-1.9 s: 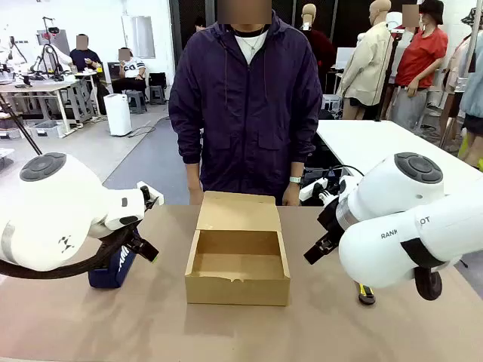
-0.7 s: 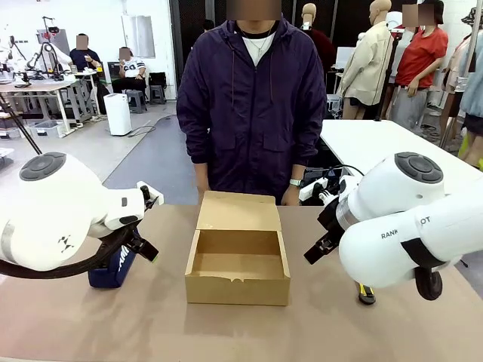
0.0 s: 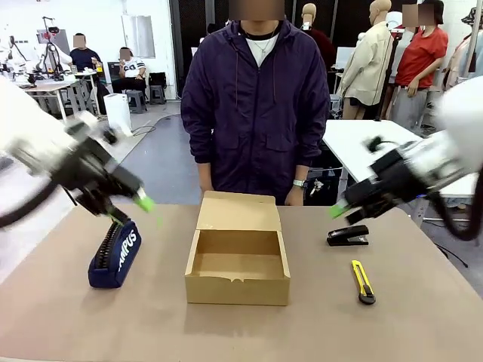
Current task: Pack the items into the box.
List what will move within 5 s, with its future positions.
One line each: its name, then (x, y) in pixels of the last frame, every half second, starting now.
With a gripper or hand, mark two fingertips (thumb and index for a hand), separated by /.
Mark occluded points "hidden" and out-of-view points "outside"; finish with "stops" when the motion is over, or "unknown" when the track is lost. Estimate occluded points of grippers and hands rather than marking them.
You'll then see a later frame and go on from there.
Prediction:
hand on the left: (213, 205)/(211, 214) (223, 201)/(220, 210) (201, 145)/(192, 155) (175, 176)/(155, 187) (160, 194)/(134, 206) (162, 193)/(137, 204) (189, 193)/(177, 203) (205, 202)/(202, 211) (205, 209)/(202, 218) stops
hand on the right: (286, 205)/(290, 216) (290, 204)/(293, 215) (287, 206)/(291, 216) (281, 205)/(284, 216) (277, 206)/(281, 215) (276, 207)/(280, 217) (277, 209)/(280, 218) (282, 210)/(285, 219) stops
robot's left gripper: (150, 205)/(127, 218) outside outside outside outside (73, 188)/(41, 211) (93, 226)/(55, 221) (97, 227)/(59, 224) (113, 238)/(78, 234) (132, 254)/(99, 253) (133, 254)/(100, 253)
robot's right gripper: (350, 222)/(334, 212) (470, 206)/(473, 169) outside stops

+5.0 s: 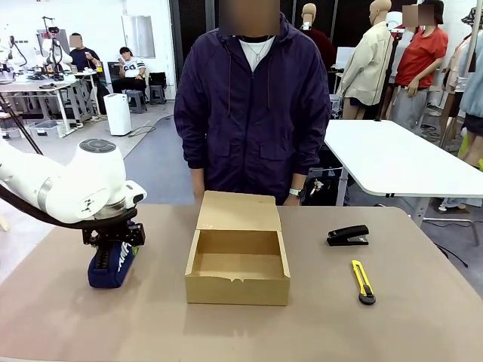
navy CAMPUS pencil case: (115, 253) (114, 252) (111, 251) (108, 246) (58, 212) (64, 217) (146, 197) (226, 196) (246, 208) (248, 220) (246, 238)
robot's left gripper: (133, 254)/(100, 253) (122, 255)/(104, 255) (113, 254)/(111, 254) (113, 248)/(111, 248) (69, 214)/(67, 214) (72, 219)/(70, 219) (132, 193)/(130, 193) (230, 193)/(229, 192) (251, 216)/(251, 214) (249, 227)/(249, 226) (243, 258)/(243, 257)

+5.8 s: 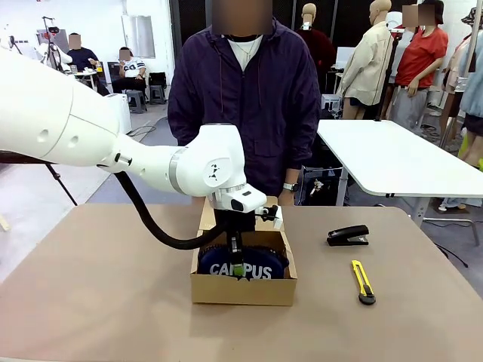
hand on the left: (204, 211)/(201, 219) (203, 211)/(200, 219) (203, 210)/(200, 218) (203, 209)/(200, 218) (203, 209)/(200, 217) (201, 208)/(198, 216) (197, 207)/(193, 216) (192, 206)/(188, 215) (187, 206)/(183, 214) (183, 207)/(179, 215) (179, 207)/(175, 216)
hand on the right: (278, 209)/(281, 218) (278, 209)/(281, 218) (278, 209)/(282, 218) (279, 209)/(283, 218) (282, 209)/(286, 218) (289, 210)/(294, 219) (304, 217)/(317, 230) (319, 225)/(339, 242) (329, 229)/(355, 248) (323, 220)/(347, 238) (317, 210)/(338, 228)
robot's left gripper: (241, 271)/(241, 268) (240, 274)/(239, 261) (238, 256)/(236, 238) (225, 201)/(217, 192) (87, 188)/(76, 200) (71, 192)/(61, 207) (75, 189)/(64, 204) stops
robot's right gripper: outside outside outside outside outside outside outside outside outside (475, 221)/(472, 184) (403, 231)/(375, 219)

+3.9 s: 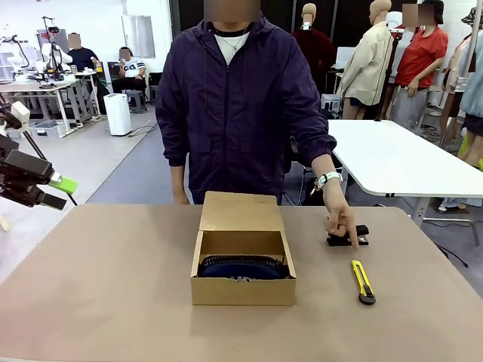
hand on the left: (188, 206)/(184, 214) (184, 207)/(180, 215) (180, 207)/(176, 216) (186, 207)/(182, 216) (194, 207)/(190, 216) (202, 207)/(199, 216) stops
hand on the right: (331, 231)/(357, 250) (324, 222)/(348, 240) (318, 212)/(340, 230) (310, 210)/(326, 225) (300, 209)/(311, 221) (291, 208)/(296, 217) (288, 207)/(291, 216) stops
robot's right gripper: outside outside (410, 228)/(384, 209) (406, 232)/(377, 236) (404, 244)/(373, 248) (384, 277)/(351, 282) (381, 294)/(348, 296) (386, 291)/(353, 293) (381, 286)/(350, 288) (371, 289)/(355, 289) (364, 290)/(364, 290)

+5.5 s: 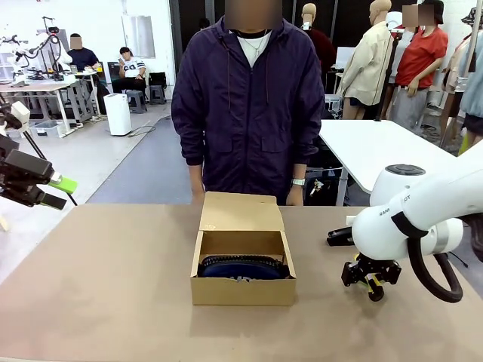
yellow utility knife: (368, 278) (370, 276) (378, 257) (392, 230) (391, 233) (382, 233) (319, 225) (273, 227) (258, 237) (244, 248) (242, 257)
robot's right gripper: (365, 290)/(365, 290) (365, 290)/(365, 290) (379, 269)/(379, 269) (387, 246)/(387, 246) (386, 251)/(386, 251) (386, 250)/(386, 250) (323, 239)/(323, 239) (240, 249)/(240, 249) (232, 255)/(232, 255) (241, 260)/(241, 261) (246, 253)/(244, 266)

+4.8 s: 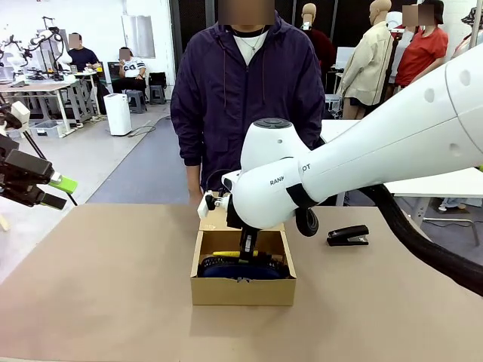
hand on the left: (202, 207)/(199, 215) (202, 207)/(199, 215) (203, 207)/(200, 215) (204, 207)/(201, 215) (204, 207)/(201, 215) (204, 207)/(200, 215) (202, 207)/(199, 215) (199, 207)/(195, 215) (191, 206)/(188, 214) (185, 206)/(182, 215) (183, 207)/(180, 216)
hand on the right: outside outside outside (287, 207)/(291, 216) (287, 207)/(291, 217) (286, 207)/(290, 216) (285, 203)/(293, 212) (304, 199)/(324, 211) (311, 202)/(335, 216) (311, 204)/(335, 219) (304, 201)/(328, 213)
robot's right gripper: (245, 256)/(243, 264) (249, 248)/(244, 269) (253, 239)/(246, 264) (289, 228)/(278, 248) (390, 250)/(372, 244) (425, 256)/(409, 221) (419, 254)/(406, 216) (421, 255)/(407, 218) (422, 255)/(407, 218) (408, 251)/(388, 221) (368, 225)/(340, 223)

